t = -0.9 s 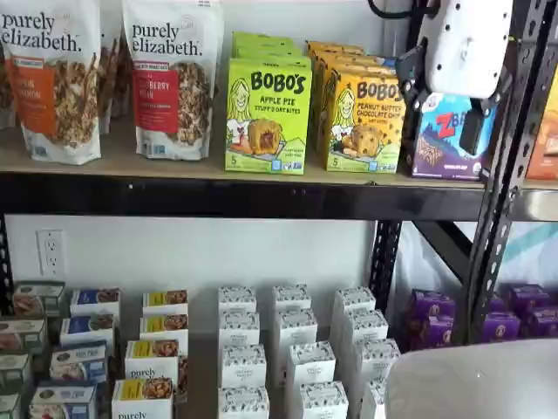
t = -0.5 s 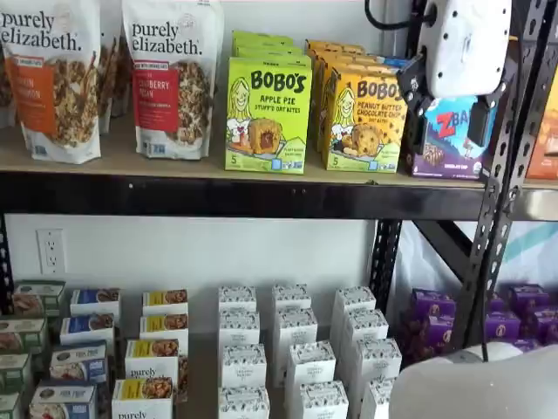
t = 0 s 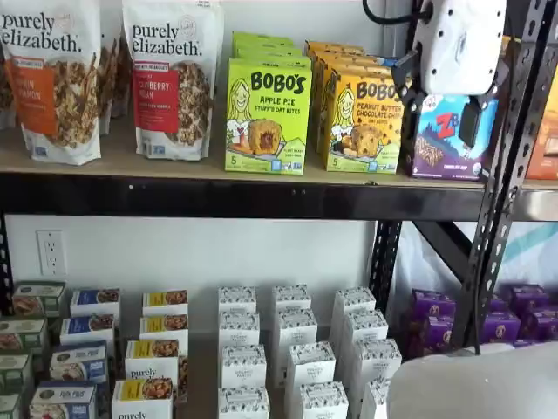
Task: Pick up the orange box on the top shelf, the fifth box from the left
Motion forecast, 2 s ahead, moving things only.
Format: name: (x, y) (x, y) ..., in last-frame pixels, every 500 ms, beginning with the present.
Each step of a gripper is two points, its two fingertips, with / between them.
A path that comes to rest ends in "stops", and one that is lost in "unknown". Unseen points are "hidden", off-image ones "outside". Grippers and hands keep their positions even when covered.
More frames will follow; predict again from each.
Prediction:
white gripper with black fingers: (406, 142)/(468, 146) (399, 127)/(455, 125) (382, 103)/(434, 105) (370, 91)/(421, 92) (356, 85)/(405, 87)

